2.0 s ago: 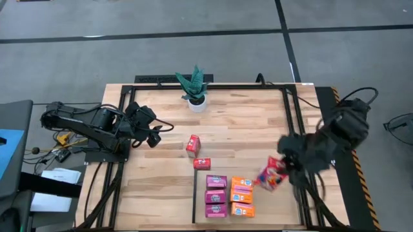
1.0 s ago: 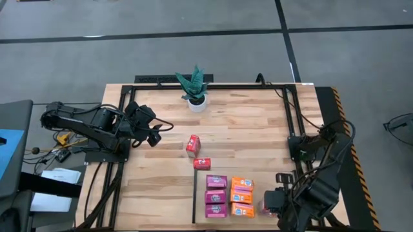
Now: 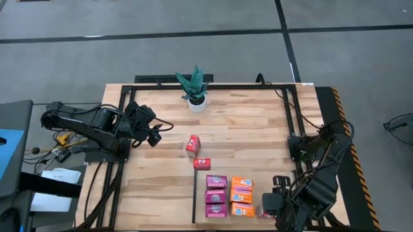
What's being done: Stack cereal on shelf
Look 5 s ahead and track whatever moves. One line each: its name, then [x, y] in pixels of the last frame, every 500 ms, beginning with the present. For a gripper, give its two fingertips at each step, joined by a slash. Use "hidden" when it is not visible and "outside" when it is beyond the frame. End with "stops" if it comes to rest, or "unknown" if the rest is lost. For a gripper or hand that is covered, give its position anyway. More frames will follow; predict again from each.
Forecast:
robot's left gripper: [155, 115]/[163, 124] [155, 115]/[163, 124] [155, 115]/[163, 124] [155, 112]/[162, 122] [155, 112]/[162, 122] [158, 115]/[165, 124] [166, 123]/[172, 133] [166, 124]/[172, 134] [166, 124]/[172, 134] [166, 124]/[172, 134] [171, 128]/[177, 138]
robot's right gripper: [276, 218]/[274, 203] [276, 220]/[274, 204] [279, 214]/[277, 197] [296, 220]/[297, 213] [281, 207]/[281, 205] outside outside [265, 224]/[265, 223] [265, 219]/[265, 219] [264, 218]/[264, 218] [264, 225]/[264, 225]

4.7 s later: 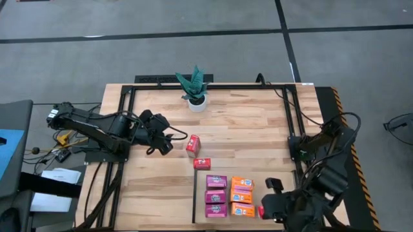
robot's left gripper: [167, 124]/[173, 134] [171, 127]/[177, 136] [171, 126]/[176, 136] [171, 126]/[176, 136] [171, 125]/[176, 135] [171, 125]/[176, 135] [170, 125]/[176, 135] [170, 125]/[175, 135] [170, 125]/[175, 135] [175, 142]/[178, 152] [172, 186]/[170, 192]
robot's right gripper: [264, 219]/[264, 219] [262, 231]/[262, 231] [265, 228]/[265, 228] [264, 222]/[264, 222] [262, 219]/[262, 219] [262, 218]/[262, 218] [264, 226]/[264, 226] [264, 225]/[264, 225] [264, 220]/[264, 220] [265, 223]/[265, 223] [276, 215]/[276, 214]

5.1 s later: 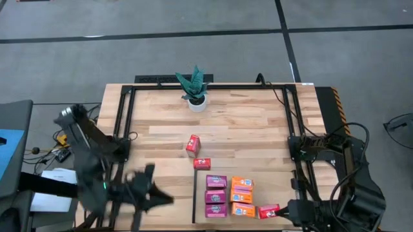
robot's left gripper: [175, 198]/[174, 201] outside outside outside stops
robot's right gripper: [275, 214]/[275, 213] [274, 211]/[274, 210] [272, 209]/[272, 208] outside outside outside outside [251, 228]/[251, 228] [250, 229]/[250, 228] [275, 214]/[275, 214] [281, 183]/[281, 183]

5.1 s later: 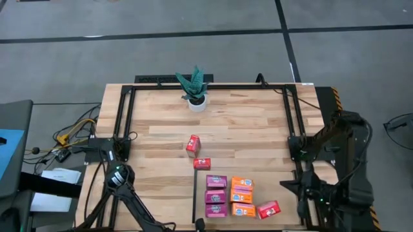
robot's left gripper: outside outside outside outside outside [197, 219]/[197, 219] [161, 134]/[168, 144] [171, 130]/[179, 137] [187, 137]/[193, 144] [190, 141]/[198, 150] [187, 142]/[195, 150]
robot's right gripper: [280, 183]/[280, 183] [271, 190]/[271, 190] [268, 196]/[268, 196] [270, 202]/[270, 202] [274, 206]/[274, 206] [277, 182]/[277, 180] [262, 152]/[265, 140] [256, 129]/[262, 120] stops

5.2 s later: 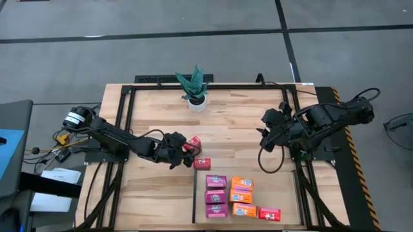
red cereal box: [192, 146] [196, 148] [197, 139] [204, 136] [208, 138] [210, 138] [211, 136] [211, 135] [214, 140] [216, 139] [215, 133]
robot's left gripper: [188, 143]/[195, 149] [193, 146]/[197, 150] [194, 136]/[197, 142] [203, 125]/[205, 133] [207, 132]/[209, 140] [208, 134]/[211, 142] [208, 131]/[210, 140] [208, 131]/[210, 140] [210, 134]/[212, 142] [214, 134]/[215, 143] [211, 129]/[213, 138]
robot's right gripper: [256, 128]/[261, 119] [254, 130]/[258, 120] [240, 133]/[241, 122] [222, 138]/[220, 119] [213, 147]/[211, 126] [214, 144]/[212, 125] [214, 144]/[212, 126] [214, 142]/[212, 128] [221, 138]/[219, 128] [241, 133]/[240, 124] [229, 145]/[226, 127]

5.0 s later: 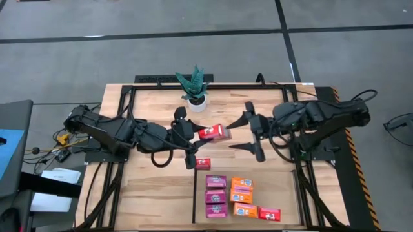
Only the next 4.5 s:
red cereal box: [215, 133] [216, 133] [216, 133] [216, 133] [216, 133] [218, 133] [244, 138] [276, 158] [282, 181] [271, 184]
robot's left gripper: [211, 129]/[213, 138] [211, 130]/[213, 138] [211, 129]/[214, 137] [213, 130]/[215, 138] [213, 129]/[215, 138] [214, 131]/[216, 148] [205, 123]/[210, 141] [204, 118]/[210, 135] [201, 113]/[209, 129] [201, 112]/[209, 128]
robot's right gripper: [229, 145]/[226, 127] [230, 139]/[227, 118] [222, 143]/[220, 122] [220, 139]/[218, 123] [220, 136]/[219, 127] [220, 137]/[219, 128] [246, 136]/[244, 126] [281, 161]/[279, 152] [286, 183]/[285, 175] [276, 188]/[276, 181]

